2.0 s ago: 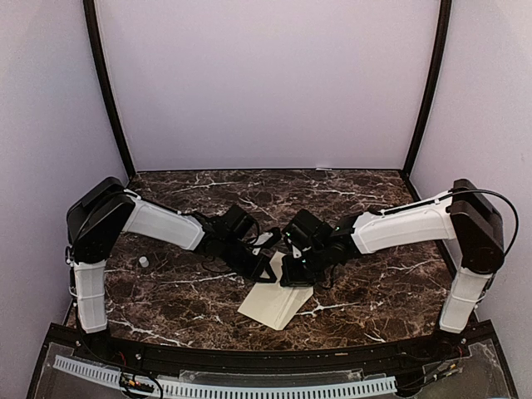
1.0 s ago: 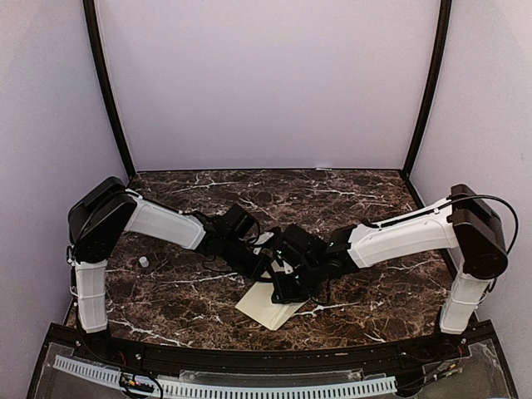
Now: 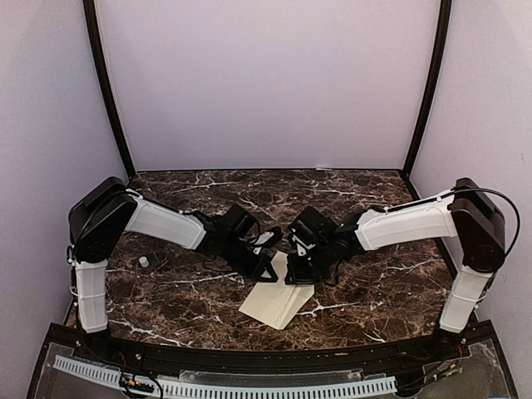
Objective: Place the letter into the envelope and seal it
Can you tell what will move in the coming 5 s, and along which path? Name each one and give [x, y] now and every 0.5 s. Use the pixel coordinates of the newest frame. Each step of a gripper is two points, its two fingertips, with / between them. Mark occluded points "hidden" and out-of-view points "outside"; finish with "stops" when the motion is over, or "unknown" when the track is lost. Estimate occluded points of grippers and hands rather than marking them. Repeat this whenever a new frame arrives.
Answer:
green and white glue stick: hidden hidden hidden hidden hidden hidden hidden hidden [330, 240] [311, 224] [295, 218]
robot's left gripper: [275, 280]/[275, 280] [275, 280]/[275, 280] [275, 280]/[276, 280] [275, 280]/[276, 280] [276, 280]/[276, 280] [275, 280]/[276, 280] [275, 280]/[276, 280] [269, 276]/[271, 277] [245, 221]/[253, 218] [252, 203]/[256, 195] [271, 216]/[275, 204]
robot's right gripper: [289, 281]/[295, 281] [285, 286]/[292, 286] [278, 298]/[284, 297] [276, 300]/[282, 299] [284, 289]/[291, 289] [290, 282]/[297, 282] [291, 282]/[297, 281] [304, 257]/[311, 258] [323, 240]/[328, 241] [310, 217]/[312, 216] [281, 220]/[282, 218]

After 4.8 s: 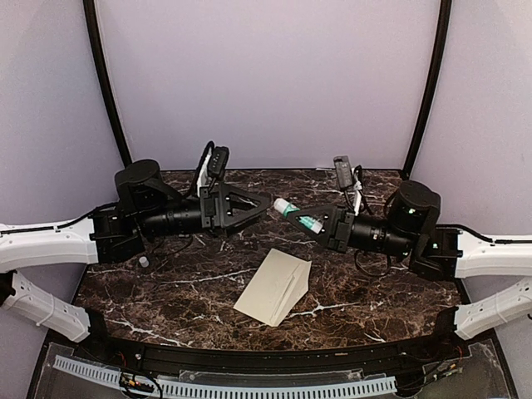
green and white glue stick: [298, 215] [291, 220] [288, 225] [287, 229] [287, 229] [285, 227] [260, 214] [217, 231] [184, 258] [182, 264] hidden
robot's left gripper: [265, 211]/[268, 201] [276, 211]/[278, 200] [282, 220]/[284, 215] [281, 221]/[283, 217] [280, 226]/[283, 219] [278, 226]/[280, 222] [270, 224]/[271, 219] [206, 226]/[212, 224] [177, 255]/[184, 255] [174, 263]/[181, 264] [164, 262]/[190, 264]
robot's right gripper: [288, 217]/[290, 215] [279, 221]/[280, 219] [277, 226]/[279, 224] [277, 228]/[279, 226] [277, 229]/[280, 227] [277, 229]/[280, 226] [279, 232]/[287, 226] [301, 241]/[318, 239] [307, 260]/[327, 260] [305, 264]/[326, 265] [306, 265]/[327, 267]

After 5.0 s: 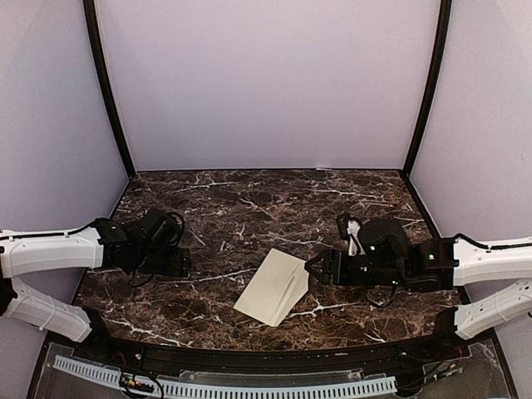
robot's left gripper: [164, 262]/[190, 264] [206, 227]/[225, 228] [257, 269]/[266, 271] [259, 291]/[260, 292] [261, 293]/[261, 293] [260, 293]/[261, 293] [272, 285]/[272, 285] [273, 296]/[274, 296] stops
robot's right gripper: [306, 265]/[327, 267] [326, 278]/[338, 281] [321, 288]/[326, 290] [302, 284]/[305, 285] [280, 282]/[282, 283] [279, 287]/[280, 287] [279, 286]/[280, 287] [279, 286]/[280, 287] [286, 275]/[287, 275] [284, 279]/[284, 279] [279, 294]/[279, 294]

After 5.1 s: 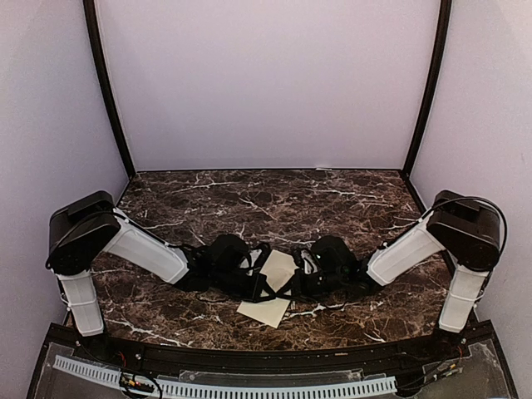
robot's left gripper: [273, 296]/[274, 296] [273, 297]/[273, 297] [273, 297]/[273, 297] [273, 297]/[273, 297] [272, 297]/[273, 297] [272, 297]/[272, 297] [272, 296]/[272, 296] [271, 296]/[272, 296] [271, 296]/[272, 296] [271, 278]/[272, 278] [274, 283]/[274, 283]
robot's right gripper: [278, 295]/[278, 295] [284, 287]/[284, 287] [284, 280]/[285, 280] [272, 289]/[272, 289] [278, 280]/[279, 280] [281, 278]/[281, 278] [278, 298]/[278, 298] [280, 293]/[280, 293] [281, 279]/[282, 280] stops

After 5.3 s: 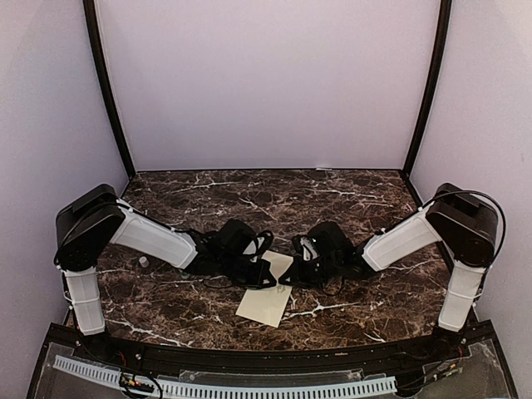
robot's left gripper: [273, 283]/[274, 283] [273, 284]/[273, 284] [273, 284]/[273, 284] [272, 284]/[273, 284] [272, 284]/[273, 284] [272, 284]/[273, 284] [272, 284]/[273, 284] [269, 283]/[272, 283] [241, 214]/[259, 214] [167, 247]/[196, 243] [162, 264]/[192, 262]
robot's right gripper: [280, 281]/[281, 281] [278, 286]/[278, 286] [272, 295]/[272, 295] [280, 283]/[280, 283] [282, 279]/[283, 279] [273, 293]/[274, 293] [271, 296]/[271, 296] [272, 292]/[272, 292] [283, 253]/[297, 254] [293, 256]/[310, 258] [291, 257]/[308, 259]

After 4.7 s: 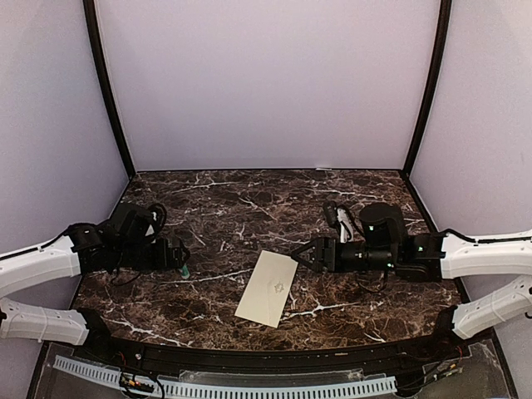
green and white glue stick: [182, 266] [182, 266] [182, 266] [182, 266] [182, 266] [183, 263] [194, 260] [214, 262] [235, 263] [238, 261] [239, 253]
robot's left gripper: [159, 257]/[189, 254] [169, 264]/[192, 263] [173, 264]/[188, 264] [174, 265]/[187, 266] [176, 261]/[189, 262] [178, 261]/[186, 261] [190, 246]/[197, 246] [233, 248]/[235, 249] [241, 253]/[240, 254] [242, 254]/[241, 256] [243, 244]/[244, 245]
robot's right gripper: [292, 255]/[310, 257] [289, 258]/[307, 260] [287, 260]/[305, 262] [286, 263]/[303, 265] [284, 265]/[302, 267] [283, 265]/[301, 267] [282, 266]/[298, 265] [260, 285]/[264, 274] [252, 297]/[251, 286] [243, 291]/[243, 288] [242, 275]/[246, 272]

